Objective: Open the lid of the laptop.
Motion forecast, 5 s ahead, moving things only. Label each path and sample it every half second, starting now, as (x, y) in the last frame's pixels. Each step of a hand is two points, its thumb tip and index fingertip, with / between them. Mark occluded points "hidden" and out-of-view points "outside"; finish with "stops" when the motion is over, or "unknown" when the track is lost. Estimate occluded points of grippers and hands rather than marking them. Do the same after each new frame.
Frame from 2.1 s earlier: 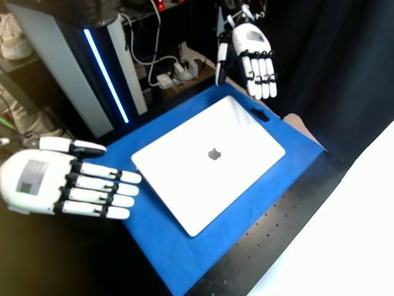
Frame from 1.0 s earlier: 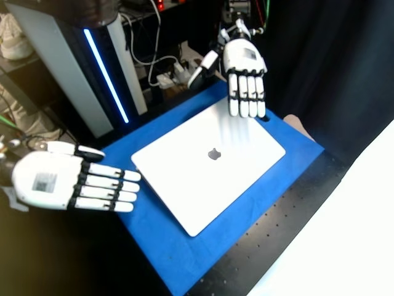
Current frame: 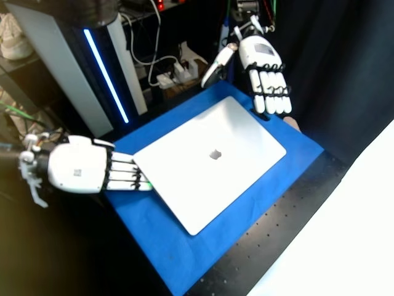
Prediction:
silver laptop: (210, 162) (211, 161) (212, 161) (213, 160) (214, 160) (214, 161) (216, 162) (219, 163) (224, 164) (229, 164) (233, 164)
left robot hand: (114, 147)/(147, 161) (116, 146)/(148, 160) (118, 145)/(150, 160) (119, 144)/(152, 159) (119, 145)/(153, 160) (119, 147)/(153, 160) (120, 147)/(154, 159) (123, 145)/(157, 159) (125, 144)/(161, 158) (127, 143)/(166, 157) (129, 142)/(170, 157)
right robot hand: (203, 87)/(260, 112) (202, 88)/(259, 113) (202, 89)/(257, 114) (198, 93)/(249, 119) (184, 111)/(216, 144) (181, 123)/(207, 162) (183, 125)/(206, 161) (188, 125)/(206, 155) (194, 125)/(215, 153) (199, 125)/(226, 156) (205, 126)/(238, 160)

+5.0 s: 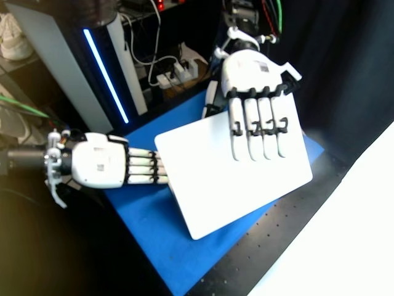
silver laptop: (233, 164) (236, 165) (236, 165) (236, 165) (239, 165) (242, 168) (244, 171) (242, 173) (240, 175) (244, 174) (248, 174)
left robot hand: (129, 142)/(170, 157) (138, 134)/(177, 142) (148, 135)/(185, 142) (161, 140)/(197, 147) (165, 140)/(200, 147) (166, 138)/(201, 146) (166, 138)/(201, 145) (167, 138)/(202, 145) (167, 139)/(203, 145) (167, 137)/(203, 146) (166, 135)/(203, 146)
right robot hand: (205, 126)/(238, 160) (206, 126)/(234, 159) (206, 126)/(232, 158) (207, 126)/(234, 158) (214, 126)/(248, 161) (228, 131)/(282, 176) (249, 147)/(327, 202) (266, 168)/(357, 226) (284, 190)/(387, 250) (272, 157)/(371, 190) (261, 125)/(355, 130)

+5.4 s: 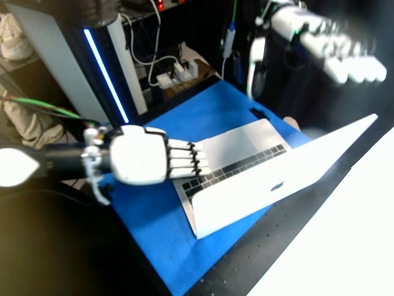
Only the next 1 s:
left robot hand: (166, 133)/(203, 147) (148, 125)/(195, 148) (63, 131)/(69, 178)
right robot hand: (252, 99)/(342, 82) (239, 68)/(313, 29) (235, 68)/(313, 49)

